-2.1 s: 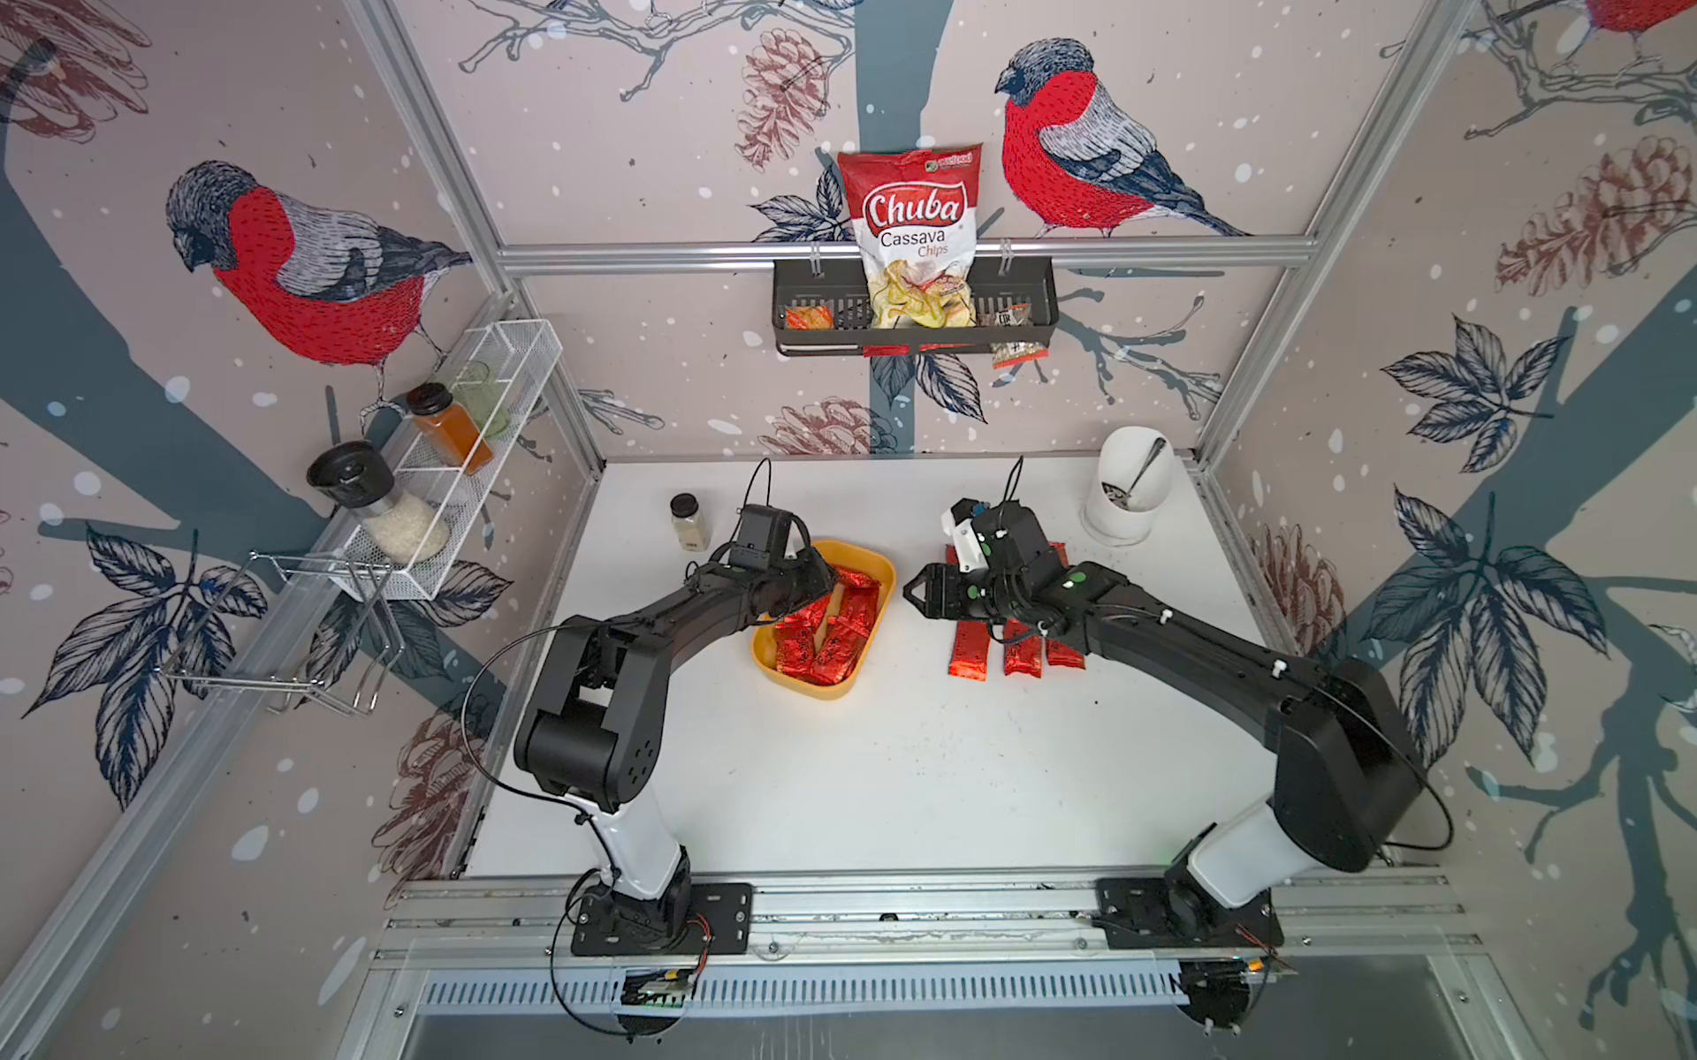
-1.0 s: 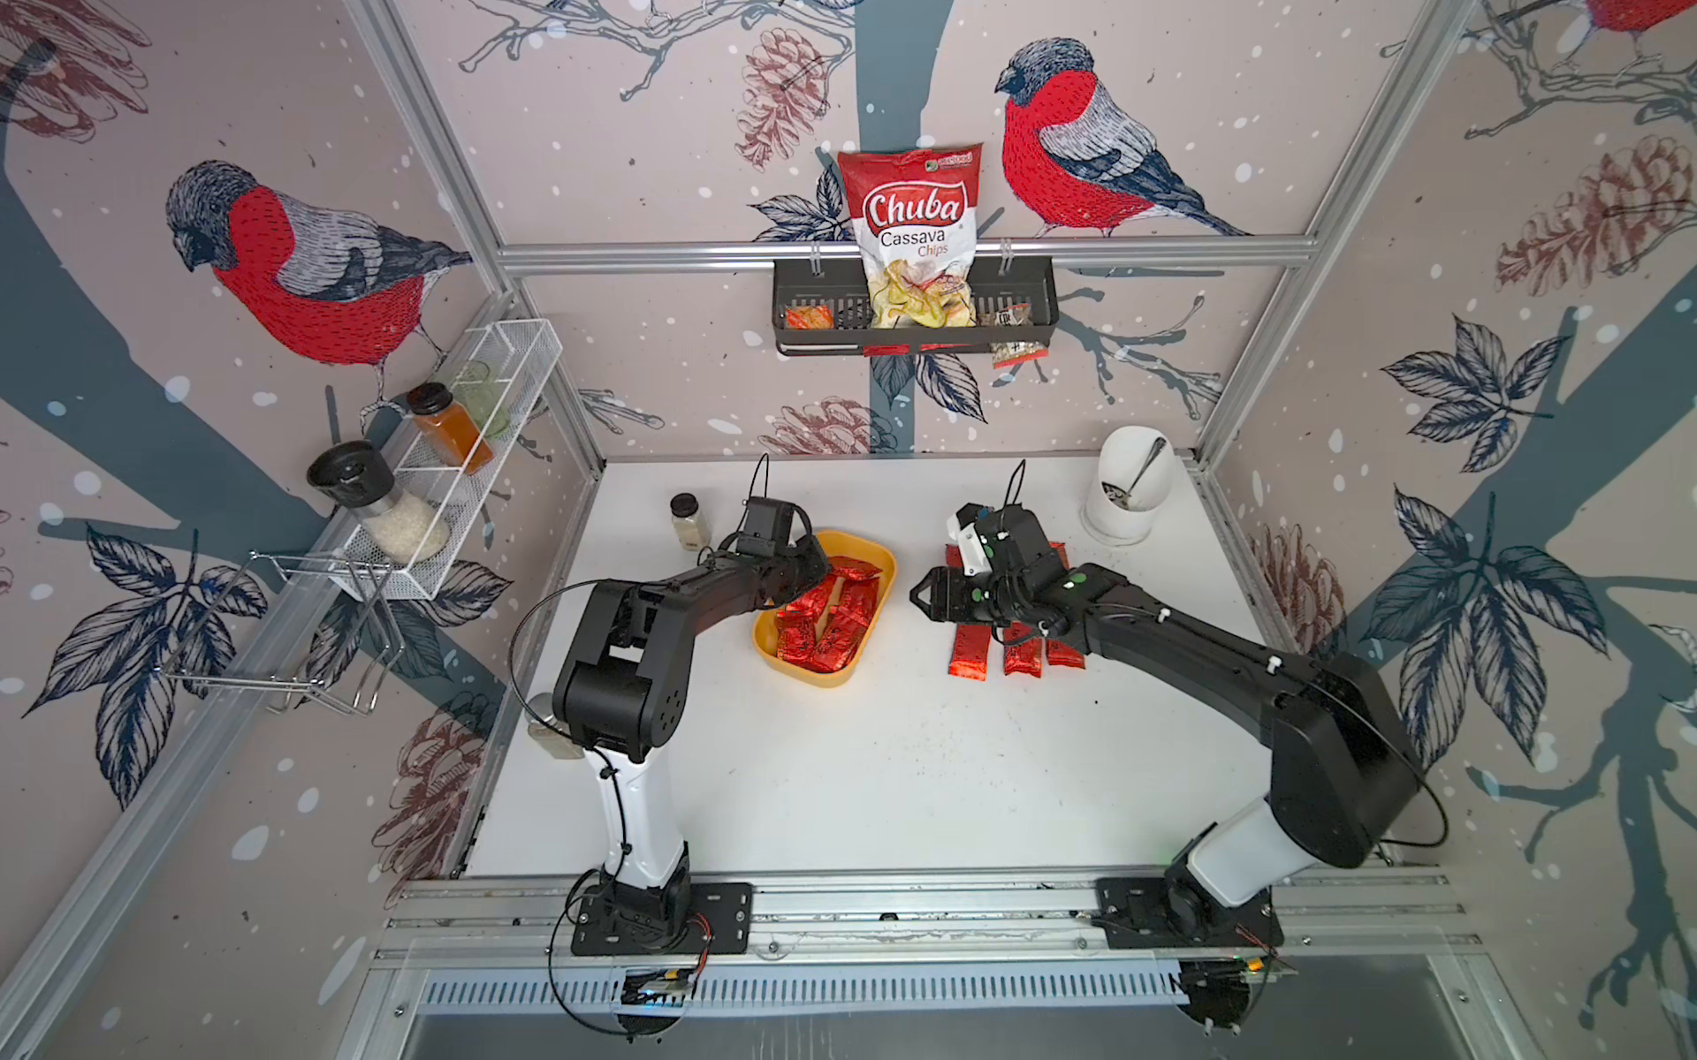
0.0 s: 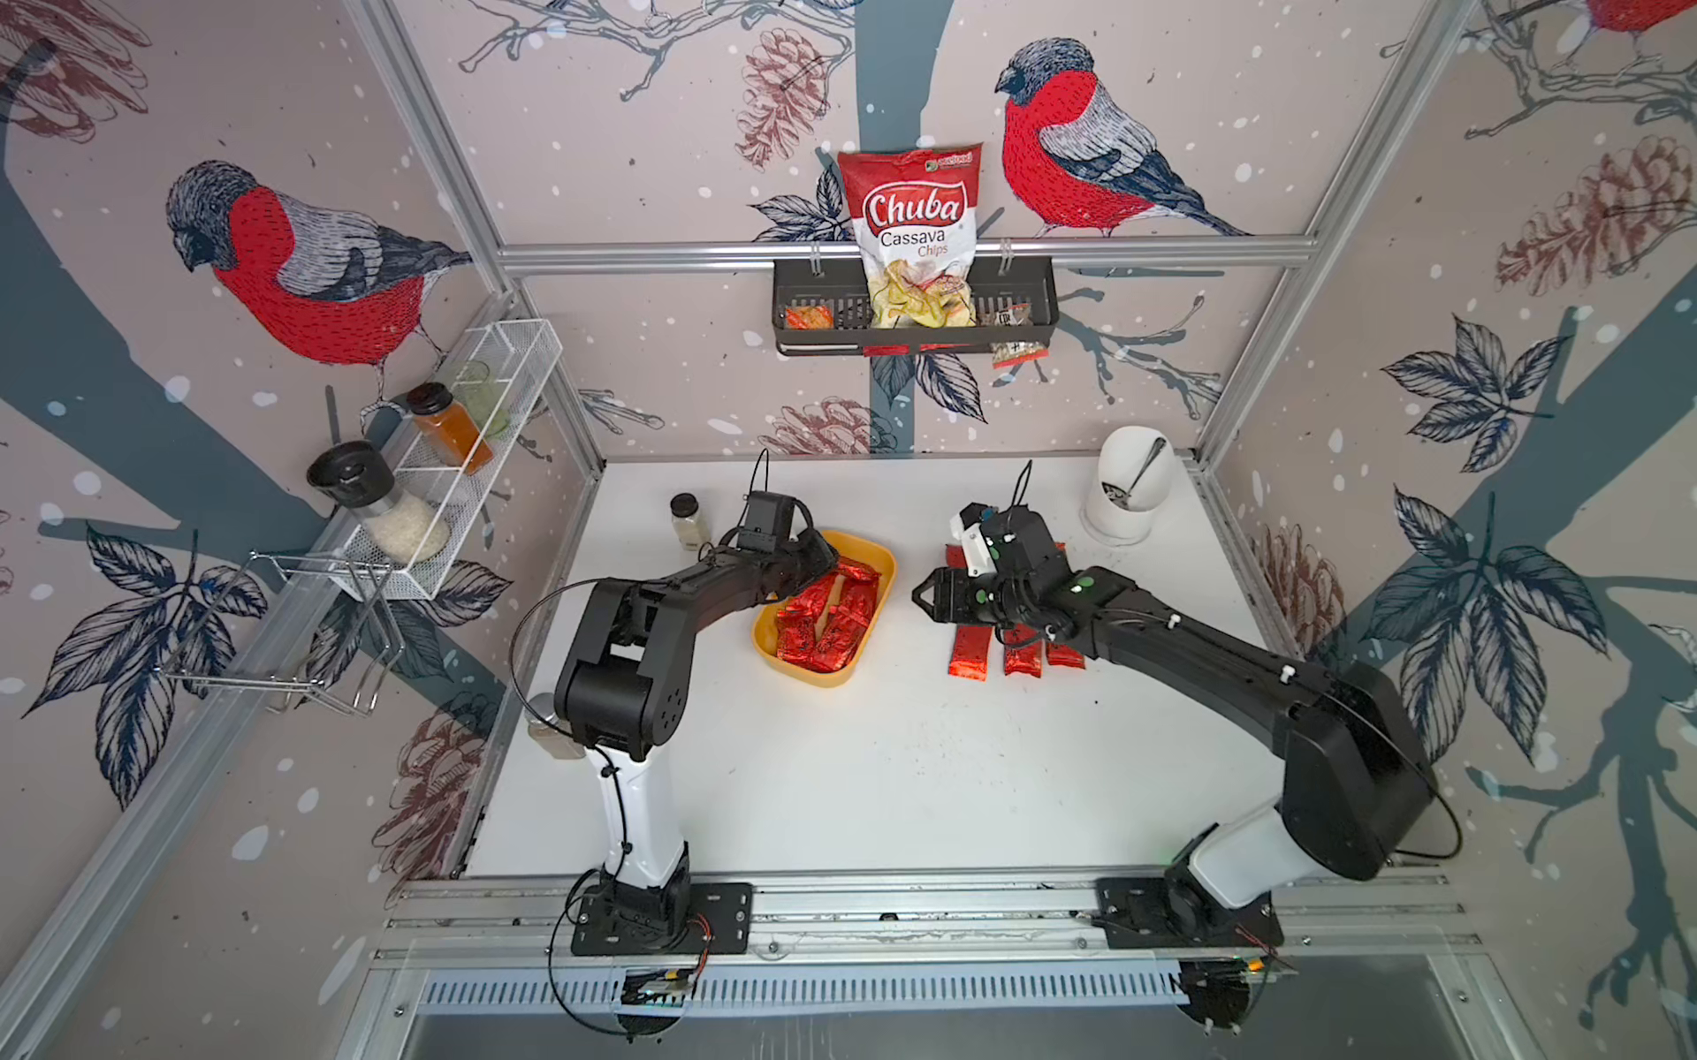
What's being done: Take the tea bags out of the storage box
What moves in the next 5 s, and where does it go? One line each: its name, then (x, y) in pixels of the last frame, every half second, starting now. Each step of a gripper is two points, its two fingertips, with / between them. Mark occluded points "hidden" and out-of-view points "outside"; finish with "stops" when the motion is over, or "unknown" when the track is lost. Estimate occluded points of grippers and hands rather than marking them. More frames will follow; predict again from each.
red tea bag: (846, 572) (843, 570) (846, 543) (933, 586) (949, 570) (952, 573) (955, 621) (966, 694) (974, 723) stops
robot's left gripper: (818, 568)/(837, 554) (831, 561)/(832, 560) (830, 532)/(831, 531) (918, 566)/(919, 567) (935, 549)/(936, 549) (937, 550)/(938, 550) (906, 541)/(922, 538) (855, 570)/(872, 566) (847, 579)/(865, 575) (829, 585)/(852, 582) (827, 624)/(854, 627)
robot's right gripper: (914, 595)/(944, 597) (918, 595)/(948, 597) (929, 583)/(959, 586) (966, 579)/(990, 591) (969, 587)/(980, 598) (972, 592)/(972, 592) (987, 629)/(988, 629) (987, 719)/(988, 720) (987, 746)/(991, 749) (985, 717)/(1014, 740) (1007, 649)/(1046, 672)

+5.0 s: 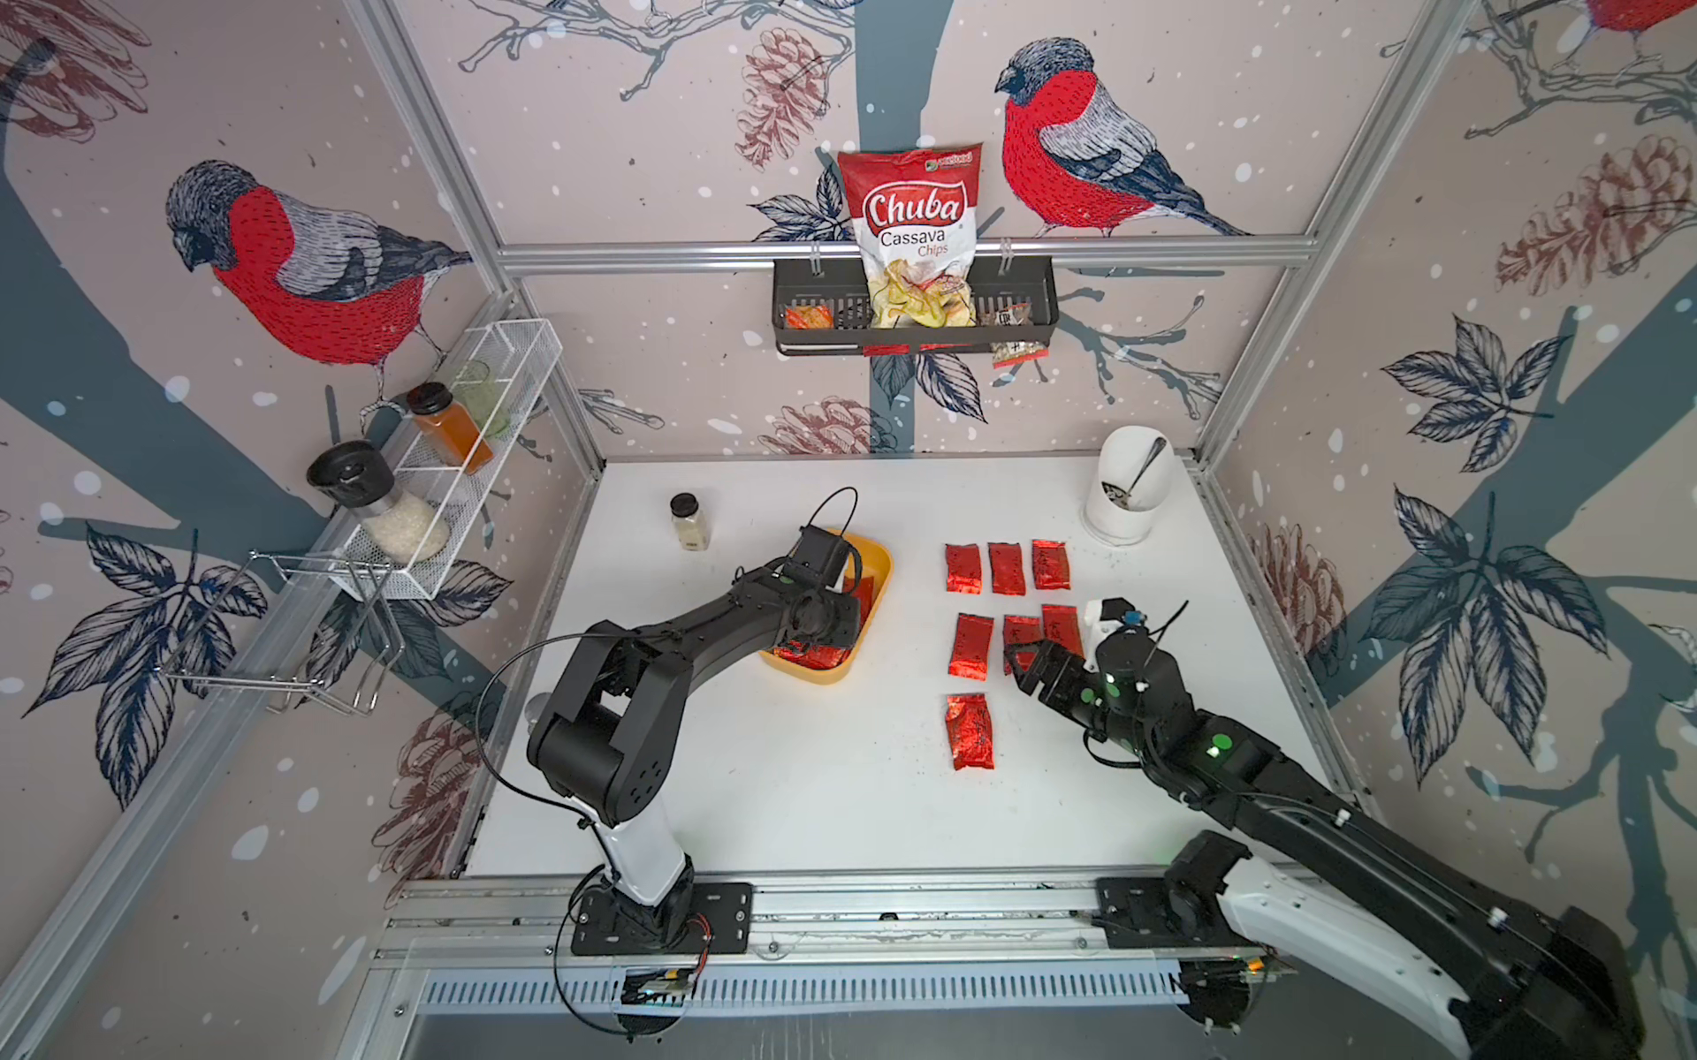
red tea bag: (851, 602) (851, 602) (851, 602) (851, 599) (851, 592) (863, 581) (906, 596) (991, 692) (1032, 714) (1035, 732) (1031, 737)
robot's left gripper: (827, 624)/(854, 627) (818, 627)/(843, 631) (810, 590)/(839, 592) (831, 582)/(856, 583) (842, 592)/(843, 592) (839, 559)/(840, 559) (888, 606)/(889, 606) (974, 700)/(975, 700) (1017, 725)/(1019, 725) (1014, 729)/(1036, 727) (965, 629)/(991, 626)
robot's right gripper: (1007, 649)/(1046, 672) (993, 632)/(1031, 651) (985, 626)/(1022, 644) (982, 625)/(1019, 642) (981, 625)/(1017, 642) (980, 613)/(1015, 629) (1020, 569)/(1055, 584) (1053, 584)/(1087, 599) (1060, 588)/(1094, 603) (1059, 589)/(1093, 606) (1038, 572)/(1070, 589)

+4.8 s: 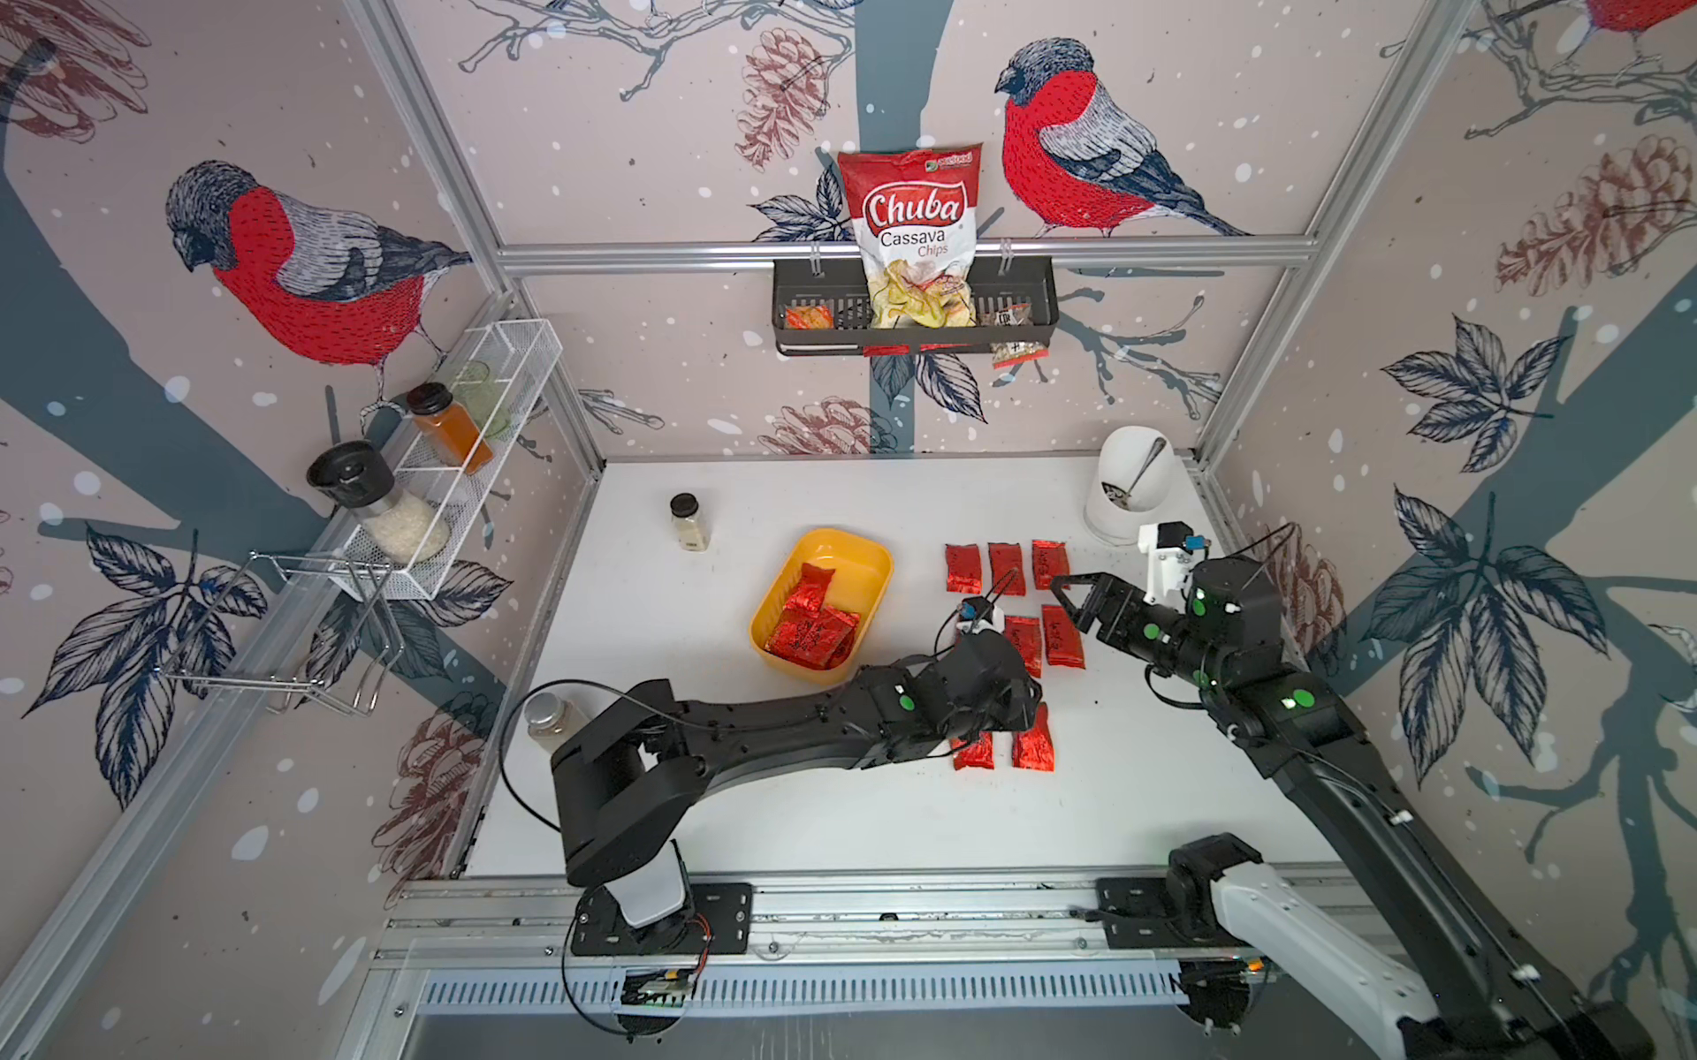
red tea bag: (825, 633) (825, 633) (825, 633) (825, 633) (827, 633) (827, 633) (862, 594) (915, 609) (917, 649) stops
robot's left gripper: (1012, 689)/(1038, 688) (860, 579)/(892, 575) (760, 583)/(786, 572) (747, 594)/(775, 580) (751, 595)/(779, 581) (751, 594)/(778, 581) (764, 597)/(791, 585) (813, 577)/(840, 572) (902, 597)/(917, 609) (929, 615)/(937, 629) (935, 629)/(938, 633)
robot's right gripper: (1054, 581)/(1088, 598) (967, 558)/(998, 570) (852, 563)/(877, 561) (825, 602)/(845, 594) (824, 620)/(836, 615) (823, 604)/(825, 603) (875, 564)/(877, 564) (929, 581)/(931, 581) (936, 616)/(937, 616) stops

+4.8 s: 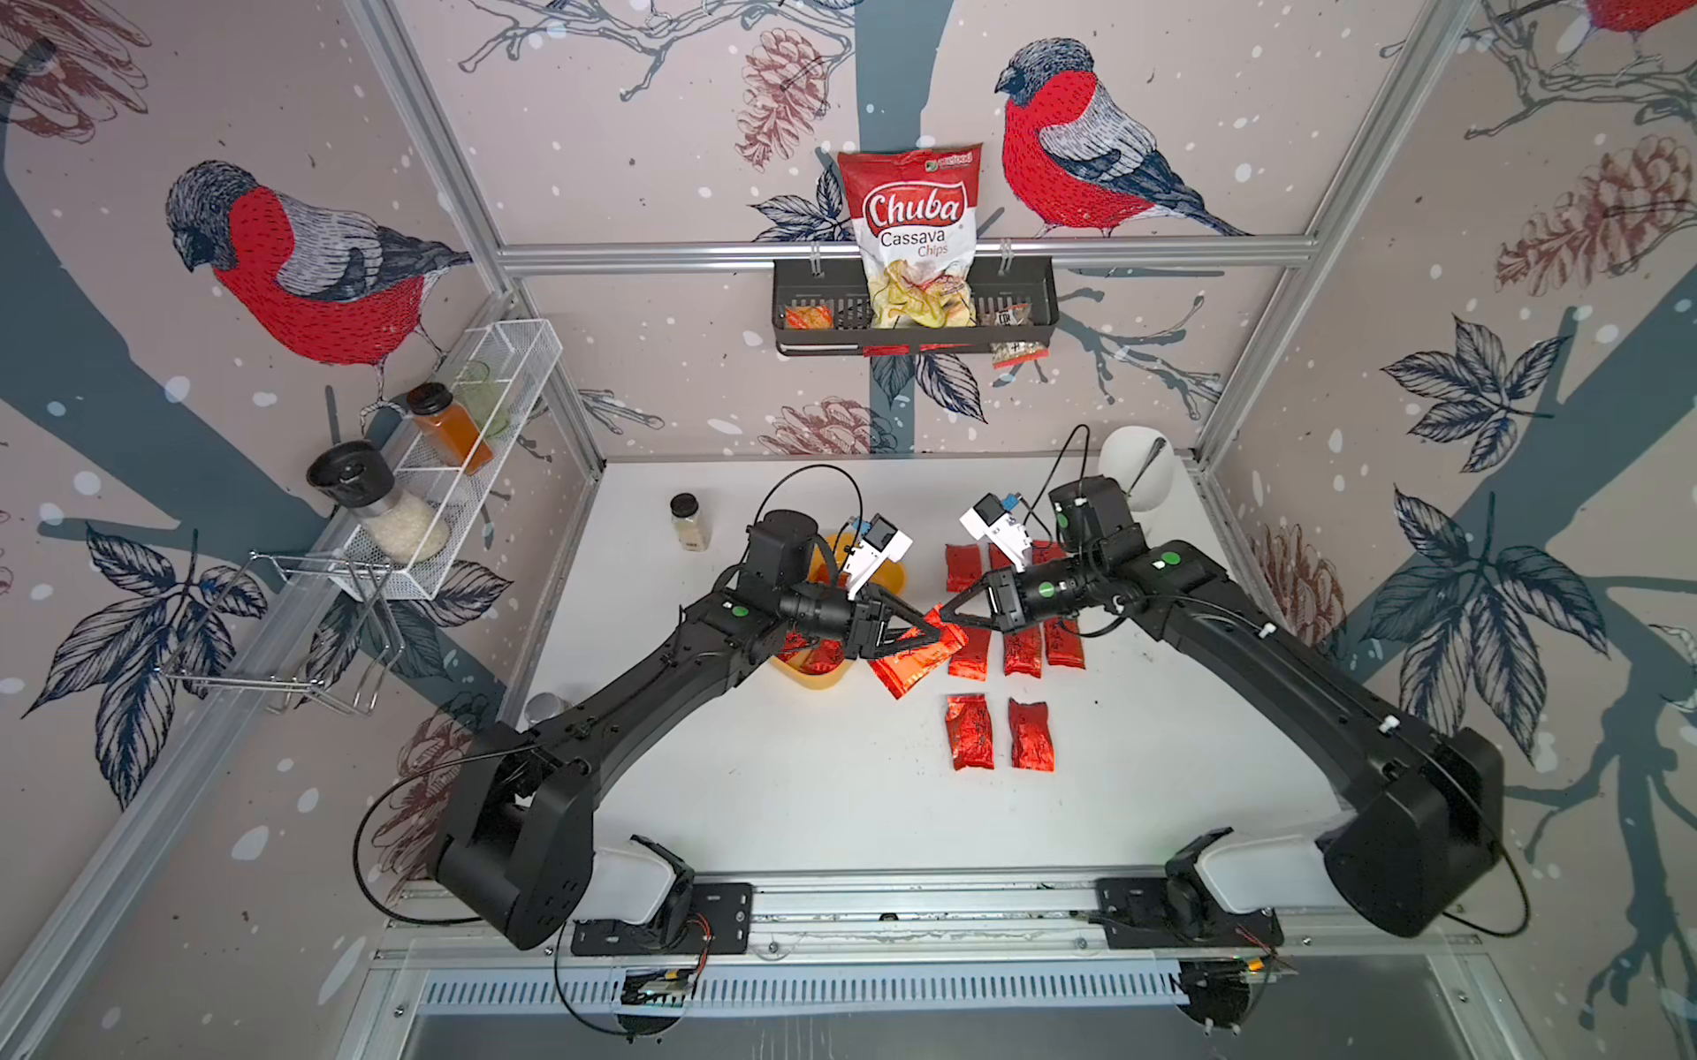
yellow storage box: (827, 607) (827, 607) (827, 607) (827, 607) (827, 607) (827, 607) (825, 607) (821, 607) (817, 607) (801, 598) (788, 591)
red tea bag: (917, 655) (922, 652) (997, 677) (1075, 708) (1082, 723) (1087, 739) stops
robot's left gripper: (933, 627)/(937, 635) (937, 631)/(938, 632) (1018, 703)/(1020, 703) (1078, 693)/(1081, 692) (1076, 709)/(1082, 707) (1073, 713)/(1096, 706) (1015, 641)/(1043, 633) (799, 582)/(823, 565) (760, 602)/(786, 582) (763, 609)/(789, 589) (781, 598)/(808, 585)
robot's right gripper: (942, 615)/(943, 615) (953, 591)/(969, 591) (1031, 526)/(1055, 532) (1039, 539)/(1061, 546) (1039, 542)/(1061, 550) (1041, 543)/(1063, 550) (1044, 526)/(1066, 535) (939, 589)/(959, 596) (877, 603)/(891, 607) (833, 563)/(848, 567) (848, 539)/(875, 543)

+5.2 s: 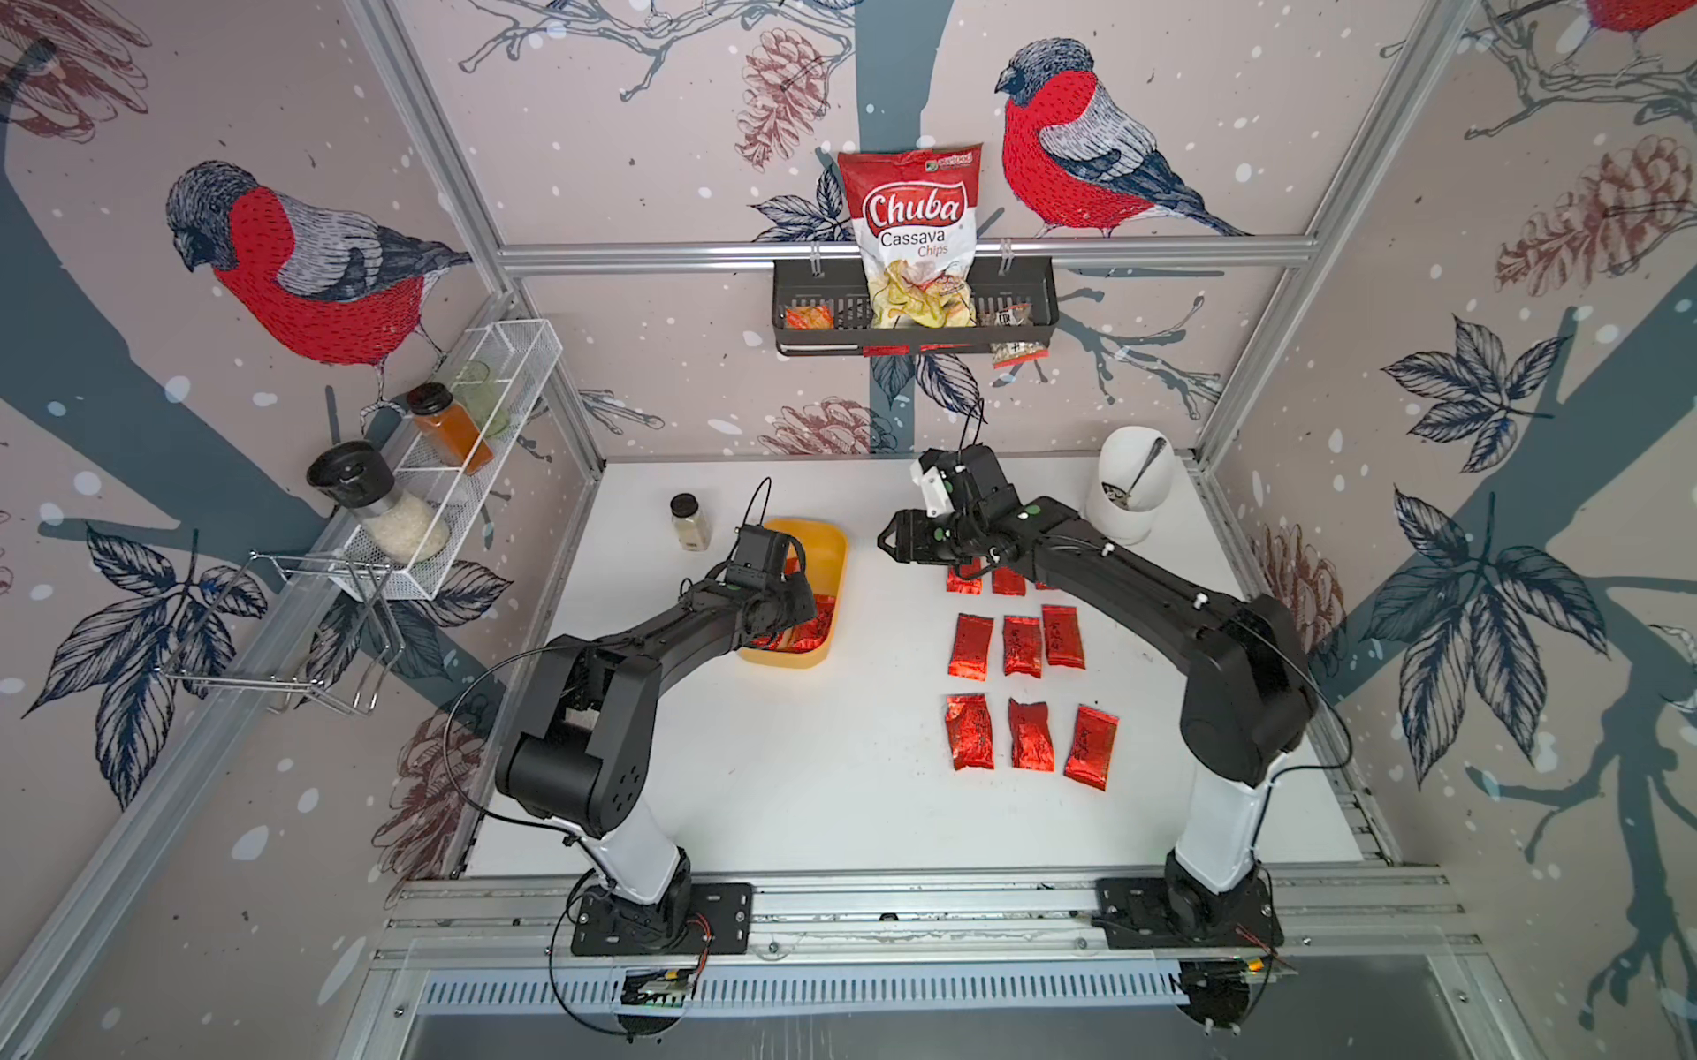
red tea bag: (790, 591) (790, 593) (800, 598) (833, 575) (864, 559) (886, 563) (908, 566) stops
robot's left gripper: (788, 608)/(810, 599) (794, 609)/(810, 605) (802, 599)/(804, 598) (804, 544)/(805, 544) (894, 530)/(896, 529) (905, 537)/(906, 536) (892, 548)/(913, 540) (815, 513)/(841, 505) (770, 578)/(791, 576) (780, 576)/(799, 578) (782, 577)/(783, 577)
robot's right gripper: (877, 542)/(907, 544) (900, 556)/(930, 556) (902, 555)/(933, 555) (934, 544)/(964, 546) (995, 559)/(1026, 565) (1006, 568)/(1036, 575) (1007, 569)/(1038, 576) (935, 570)/(965, 574) (880, 568)/(909, 569) (890, 569)/(919, 571) (900, 566)/(929, 569)

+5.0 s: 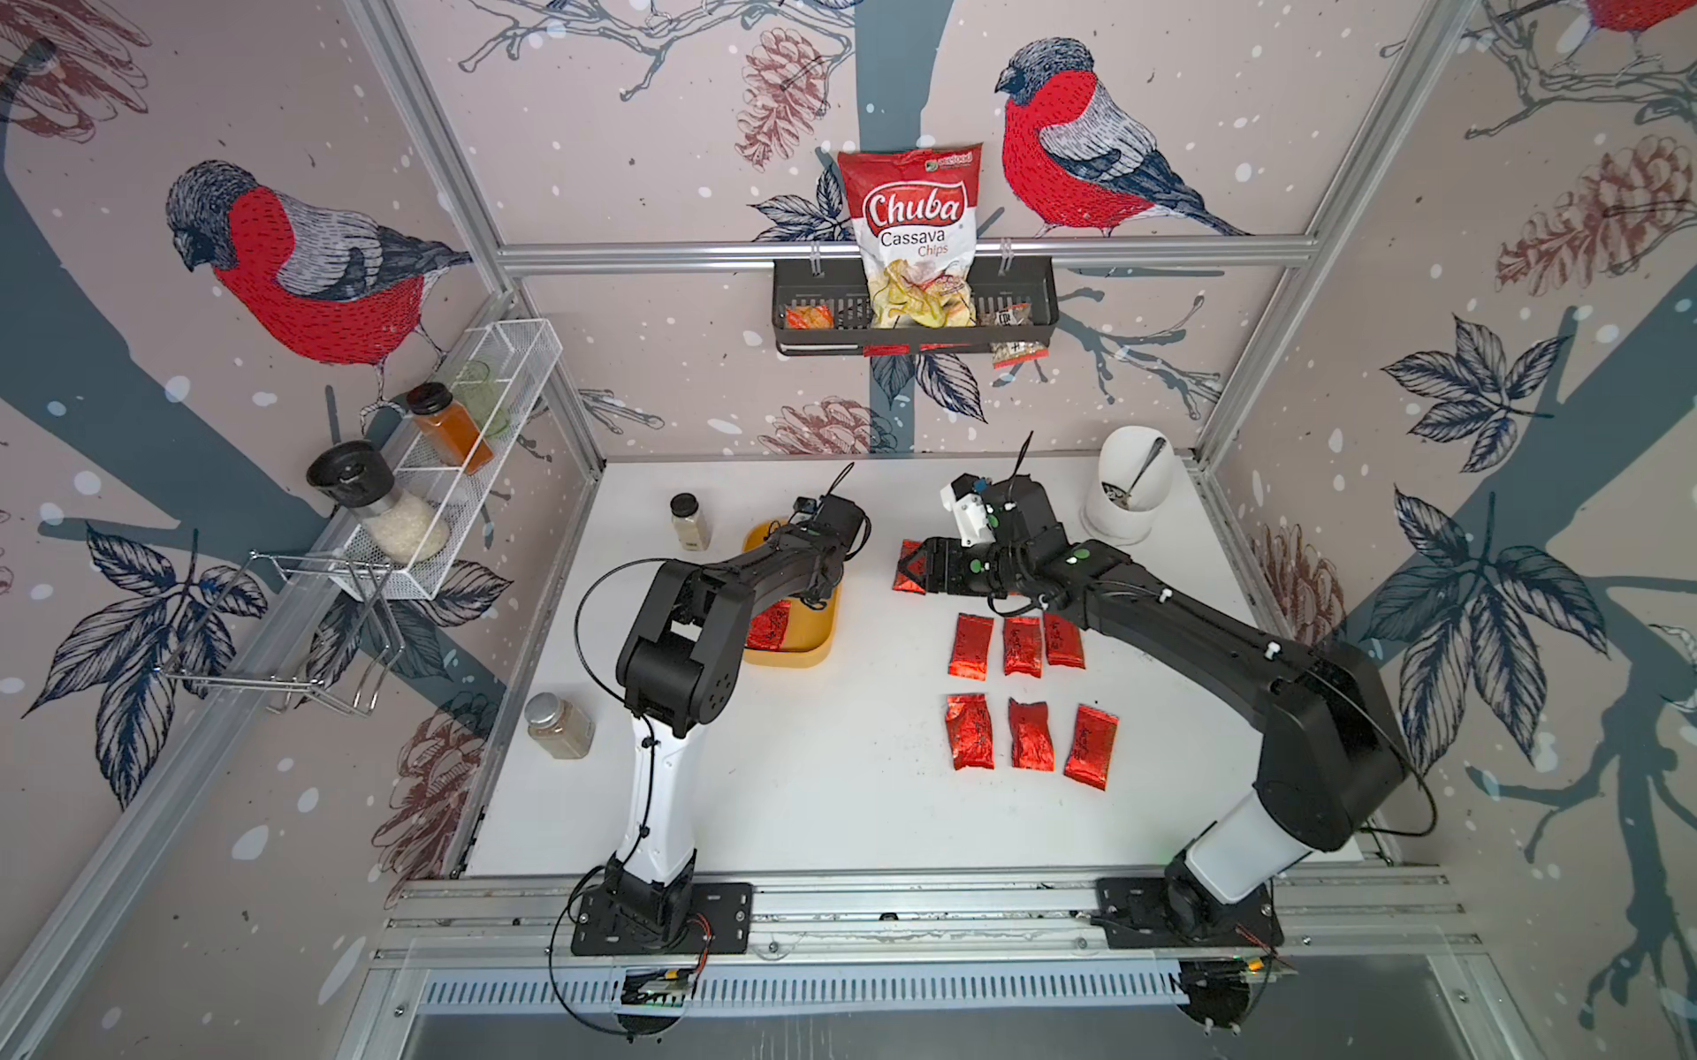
red tea bag: (772, 620) (785, 594) (848, 604) (896, 640) stops
robot's left gripper: (782, 577)/(783, 577) (785, 530)/(786, 530) (871, 583)/(873, 584) (910, 632)/(911, 633) (914, 596)/(939, 599) (791, 595)/(817, 594) (770, 626)/(797, 631) (783, 614)/(785, 614) (766, 598)/(793, 601) (774, 621)/(778, 621) (770, 603)/(792, 603)
robot's right gripper: (900, 566)/(929, 569) (913, 565)/(942, 568) (962, 564)/(991, 569) (992, 577)/(1022, 583) (994, 579)/(1024, 584) (923, 588)/(953, 589) (898, 589)/(927, 590) stops

